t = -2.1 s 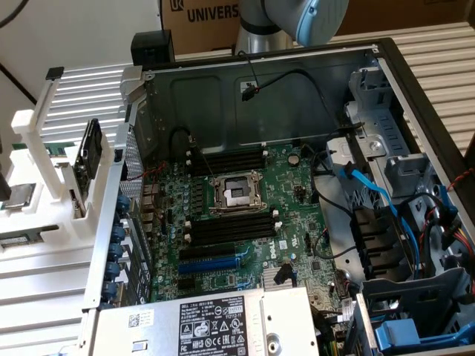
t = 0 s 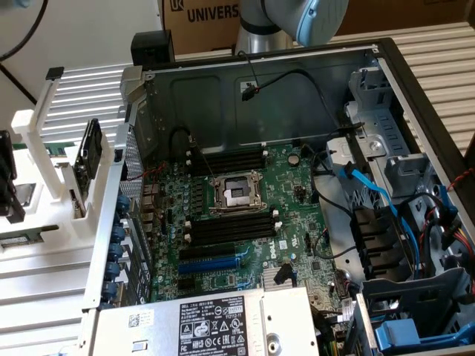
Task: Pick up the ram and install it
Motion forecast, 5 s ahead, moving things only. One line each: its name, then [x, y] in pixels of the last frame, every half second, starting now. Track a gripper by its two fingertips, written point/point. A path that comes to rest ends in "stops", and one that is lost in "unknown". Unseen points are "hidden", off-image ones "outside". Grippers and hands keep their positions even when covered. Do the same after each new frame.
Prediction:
black robot gripper: [17, 222]/[15, 207] [17, 222]/[15, 207] [17, 223]/[16, 208] [19, 225]/[18, 210] [20, 227]/[20, 212] [21, 229]/[22, 214] [22, 231]/[23, 216] [22, 232]/[24, 218] [23, 234]/[25, 219] [24, 235]/[26, 221] [25, 236]/[27, 223]

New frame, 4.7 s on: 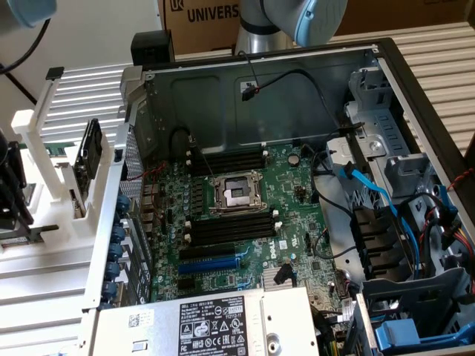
green RAM stick: [20, 237] [20, 237] [20, 237] [20, 237] [20, 237] [20, 237] [20, 237] [20, 236] [20, 235] [19, 233] [16, 227]
black robot gripper: [25, 236]/[27, 222] [26, 237]/[28, 224] [28, 238]/[30, 226] [31, 239]/[32, 228] [32, 239]/[33, 230] [33, 239]/[34, 232] [34, 239]/[34, 233] [34, 238]/[35, 234] [33, 237]/[34, 233] [33, 236]/[34, 231] [28, 230]/[29, 226]

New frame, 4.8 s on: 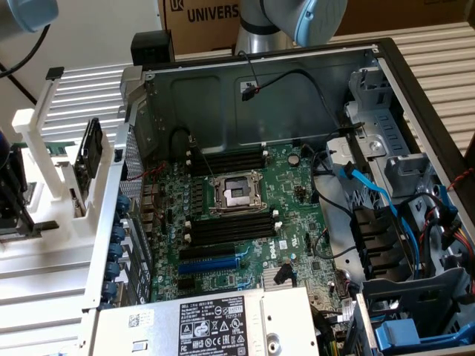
green RAM stick: [19, 232] [12, 220] [4, 209] [1, 195] [1, 181] [0, 167] [0, 153] [0, 144] [0, 135] [0, 126] [2, 117]
black robot gripper: [33, 235]/[33, 231] [22, 223]/[23, 218] [10, 210]/[12, 206] outside outside outside outside outside outside outside outside

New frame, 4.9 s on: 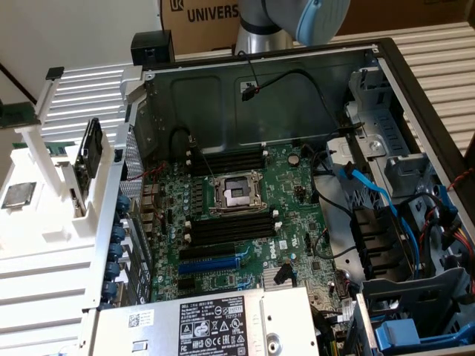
green RAM stick: [0, 119] [8, 111] [22, 104] [39, 99] [62, 95] [84, 91] [107, 88] [128, 85] [142, 83] [153, 82] [161, 82]
black robot gripper: outside [18, 107]/[19, 102] [29, 104]/[30, 99] [47, 99]/[49, 94] [71, 94]/[72, 90] [94, 90]/[95, 86] [118, 87]/[119, 83] [140, 84]/[141, 80] [154, 83]/[155, 78] [165, 81]/[166, 77] [173, 81]/[174, 76]

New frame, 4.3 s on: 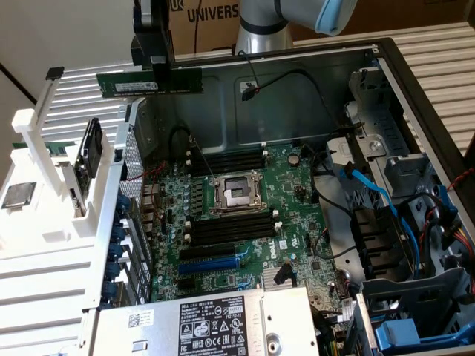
green RAM stick: [150, 82] [158, 82] [167, 82] [178, 82] [183, 85] [189, 87] [197, 89] [207, 92] [210, 96] [213, 100] [214, 106]
black robot gripper: [162, 82]/[163, 77] [170, 81]/[170, 77] [179, 81]/[180, 76] [191, 81]/[191, 76] [196, 85]/[196, 80] [202, 86]/[202, 82] [210, 88]/[210, 84] [220, 91]/[220, 87] [223, 95]/[223, 91] [226, 100]/[226, 96] [227, 105]/[227, 101]

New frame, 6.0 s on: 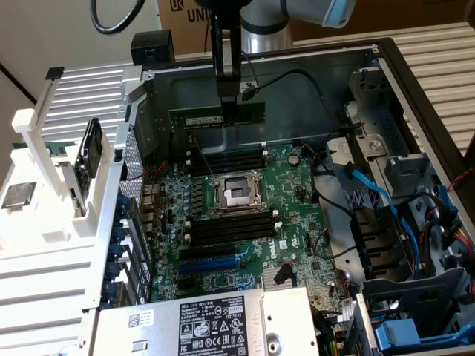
green RAM stick: [217, 116] [221, 116] [225, 120] [226, 125] [227, 134] [227, 141] [228, 146] [228, 151] [228, 155] [228, 159] [229, 162]
black robot gripper: [229, 116]/[229, 111] [233, 116]/[233, 111] [236, 119]/[236, 114] [238, 123]/[238, 119] [238, 132]/[238, 128] [238, 139]/[238, 135] [239, 145]/[239, 140] [239, 150]/[239, 146] [239, 154]/[239, 150] [239, 159]/[239, 154] [239, 162]/[239, 158]

